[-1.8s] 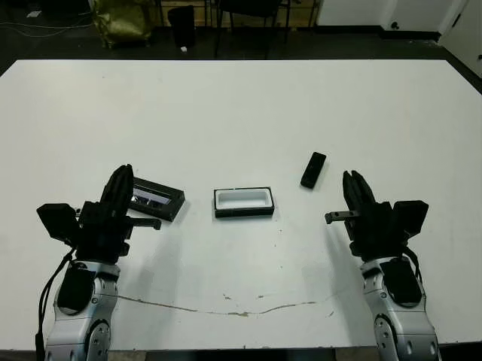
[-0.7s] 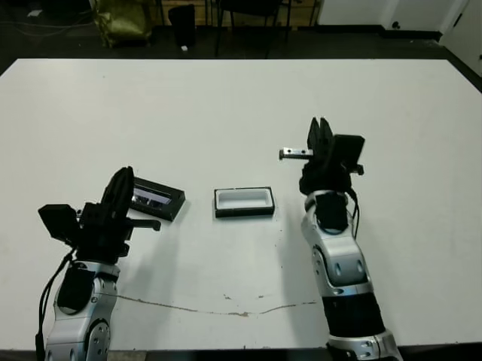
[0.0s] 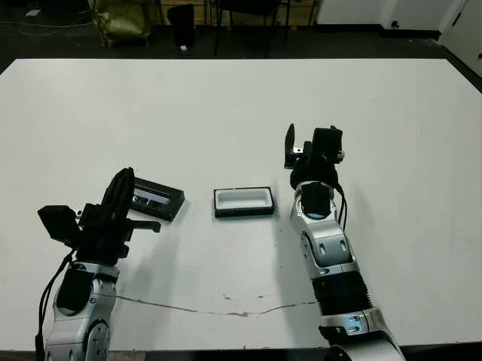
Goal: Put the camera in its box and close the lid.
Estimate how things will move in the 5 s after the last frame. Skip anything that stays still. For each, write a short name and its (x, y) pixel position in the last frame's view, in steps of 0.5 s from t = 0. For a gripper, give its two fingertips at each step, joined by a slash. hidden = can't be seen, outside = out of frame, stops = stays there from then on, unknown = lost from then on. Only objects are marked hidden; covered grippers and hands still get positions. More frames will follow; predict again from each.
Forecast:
left gripper: (125, 168)/(131, 167) (123, 170)/(129, 169) (122, 173)/(128, 172) (121, 175)/(127, 175) stops
right gripper: (292, 123)/(332, 126) (288, 134)/(344, 139) (287, 146)/(341, 150) (288, 154)/(340, 159) (289, 158)/(341, 166) (291, 159)/(341, 169) (297, 161)/(336, 169) (308, 164)/(327, 168) (303, 166)/(323, 168) (304, 172)/(326, 175) (313, 168)/(336, 171)

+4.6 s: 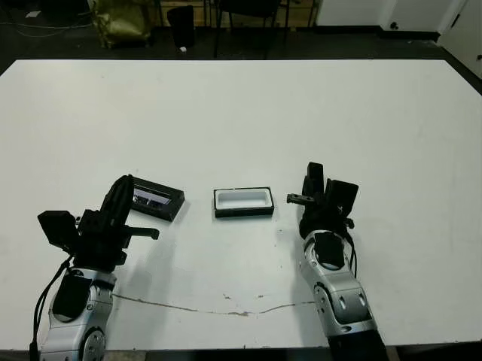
small black camera: (316, 181) (323, 171) (298, 158) (273, 145) (258, 141) (254, 154) (244, 176) (243, 179) (246, 182) (251, 186) (251, 187)
right gripper: (307, 175)/(329, 178) (314, 166)/(338, 169) (293, 156)/(311, 151) (272, 147)/(284, 132) (257, 144)/(265, 125) (252, 156)/(255, 138) (243, 177)/(244, 159) (243, 180)/(243, 162) (246, 184)/(245, 165) (250, 188)/(249, 170) (250, 189)/(248, 171)

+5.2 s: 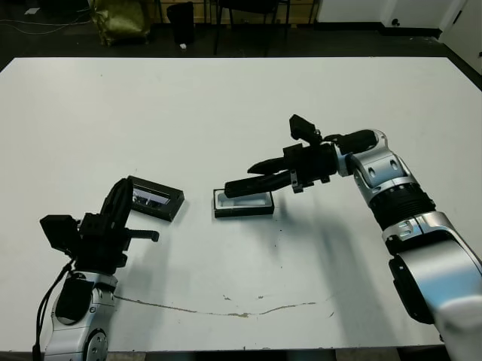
small black camera: (250, 186) (243, 183) (242, 185) (241, 187) (242, 191) (242, 196) (242, 198) (241, 199) (238, 199) (241, 199) (242, 199)
right gripper: (249, 188)/(247, 171) (243, 185)/(242, 168) (242, 186)/(240, 169) (241, 188)/(239, 171) (242, 193)/(240, 175) (242, 199)/(242, 181) (241, 203)/(241, 186) (238, 203)/(239, 186) (236, 204)/(238, 186) (231, 210)/(234, 180) (227, 215)/(232, 170)

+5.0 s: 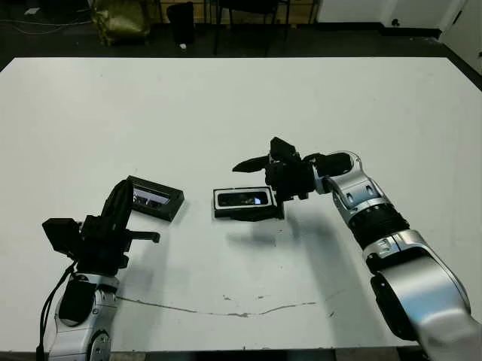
left gripper: (123, 180)/(130, 179) (123, 180)/(130, 179) (124, 180)/(130, 179) (124, 180)/(130, 179) (124, 180)/(130, 179) (125, 180)/(131, 179) (125, 180)/(131, 179) (124, 180)/(130, 179) (122, 178)/(128, 178) (117, 165)/(123, 164) (138, 143)/(138, 138)
right gripper: (227, 215)/(232, 170) (228, 167)/(246, 123) (255, 142)/(282, 117) (254, 157)/(273, 139) (254, 172)/(263, 162) (254, 187)/(259, 180) (254, 191)/(258, 184) (268, 169)/(274, 162) (314, 106)/(325, 101) (320, 140)/(328, 136) (325, 149)/(333, 145)

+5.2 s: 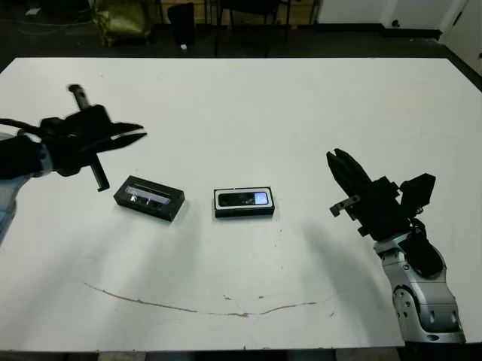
left gripper: (147, 134)/(144, 127) (152, 187)/(163, 153) (130, 198)/(157, 156) (121, 207)/(148, 166) (124, 212)/(149, 171) (129, 210)/(154, 169) (131, 213)/(156, 173) (129, 217)/(153, 176) (128, 214)/(151, 180) (129, 213)/(147, 182) (129, 213)/(142, 185)
right gripper: (328, 152)/(335, 148) (328, 157)/(335, 154) (326, 163)/(334, 160) (325, 168)/(332, 165) (323, 172)/(330, 169) (323, 175)/(330, 172) stops

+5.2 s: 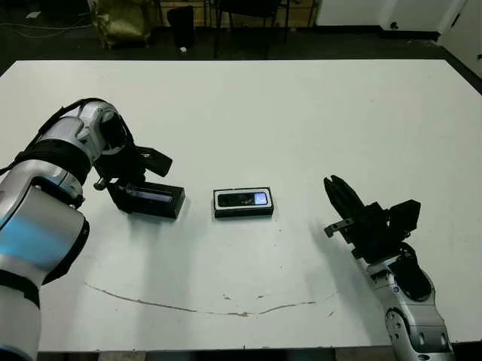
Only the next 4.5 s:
black box lid: (151, 199) (153, 176) (158, 157) (182, 155) (205, 167) (213, 177) (220, 179) (224, 180) (225, 182) (228, 183)
left gripper: (130, 213)/(141, 186) (133, 198)/(140, 169) (140, 186)/(143, 155) (162, 186)/(164, 153) (182, 196)/(185, 164) (190, 204)/(194, 173) (196, 205)/(201, 175) (199, 206)/(204, 175) (200, 207)/(206, 176) (203, 208)/(209, 178)
right gripper: (325, 178)/(332, 175) (323, 179)/(330, 176) (321, 179)/(329, 176) (322, 178)/(330, 176) (336, 175)/(343, 174) stops

